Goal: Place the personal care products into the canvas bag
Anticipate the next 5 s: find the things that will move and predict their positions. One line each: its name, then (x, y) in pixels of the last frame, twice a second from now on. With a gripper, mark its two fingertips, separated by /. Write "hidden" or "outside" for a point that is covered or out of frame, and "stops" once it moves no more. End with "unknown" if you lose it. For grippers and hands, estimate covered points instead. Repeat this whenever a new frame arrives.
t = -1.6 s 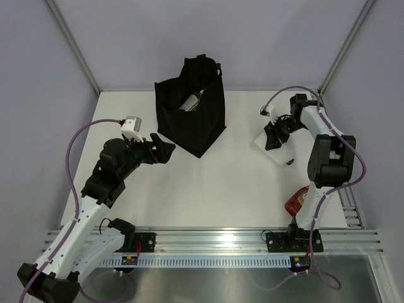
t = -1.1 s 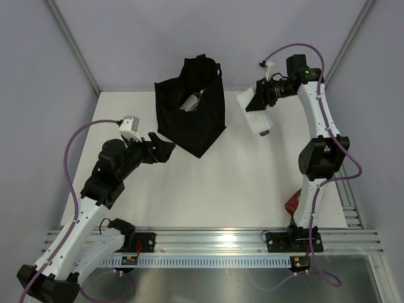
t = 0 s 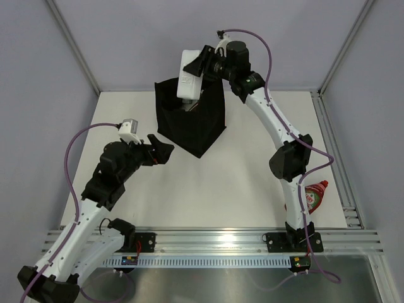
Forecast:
white bottle with dark cap: (190, 76) (192, 84) (193, 92) (190, 104) (189, 107) stops
red dish soap bottle: (306, 198) (306, 198) (306, 198) (306, 198) (306, 198) (306, 199) (306, 201) (303, 190) (281, 163) stops
robot's left gripper: (154, 146)/(173, 145) (155, 148)/(173, 147) (153, 151)/(172, 151) (153, 151)/(172, 152) (152, 153)/(171, 154) (156, 154)/(174, 158) (161, 158)/(179, 162) (162, 157)/(179, 162) (161, 158)/(179, 162) (161, 158)/(179, 161) (161, 155)/(179, 158)
robot's right gripper: (185, 68)/(192, 71) (189, 88)/(197, 89) (186, 91)/(196, 90) (180, 86)/(195, 80) (230, 132)/(231, 109) (303, 197)/(297, 176) (313, 210)/(303, 191) (307, 202)/(302, 184) (271, 166)/(278, 153) (264, 166)/(275, 152) (263, 166)/(275, 156)

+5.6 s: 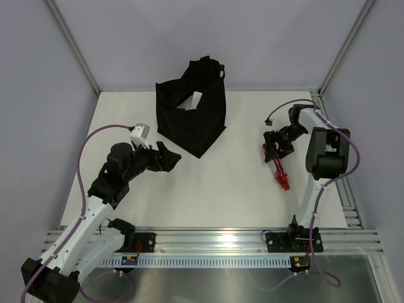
red dish soap bottle: (276, 165) (265, 165) (261, 167) (257, 169) (254, 171) (254, 172) (255, 169) (254, 166) (246, 141) (223, 86) (191, 68)
robot's left gripper: (163, 153)/(180, 155) (166, 152)/(182, 154) (169, 152)/(184, 154) (170, 152)/(185, 154) (171, 153)/(186, 154) (170, 155)/(185, 157) (170, 155)/(185, 157) (169, 157)/(184, 159) (166, 156)/(182, 158) (159, 150)/(176, 152) (153, 151)/(171, 151)
robot's right gripper: (265, 162)/(276, 160) (267, 158)/(269, 159) (266, 160)/(269, 161) (257, 164)/(265, 165) (249, 166)/(263, 165) (244, 176)/(259, 169) (251, 171)/(258, 167) (248, 171)/(254, 169) (241, 153)/(245, 153) (217, 82)/(220, 82) (178, 60)/(182, 60)

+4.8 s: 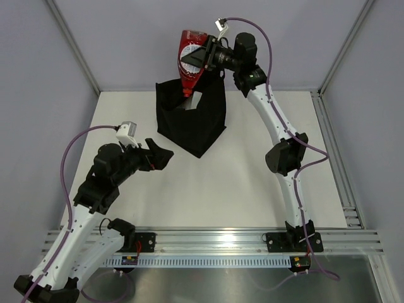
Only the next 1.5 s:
red dish soap bottle: (191, 61) (187, 86) (177, 112) (177, 112)
robot's left gripper: (154, 151)/(172, 152) (152, 151)/(172, 151) (150, 149)/(170, 150) (145, 151)/(165, 151)
robot's right gripper: (182, 59)/(186, 60) (182, 88)/(186, 86) (178, 85)/(187, 71) (236, 93)/(256, 85)

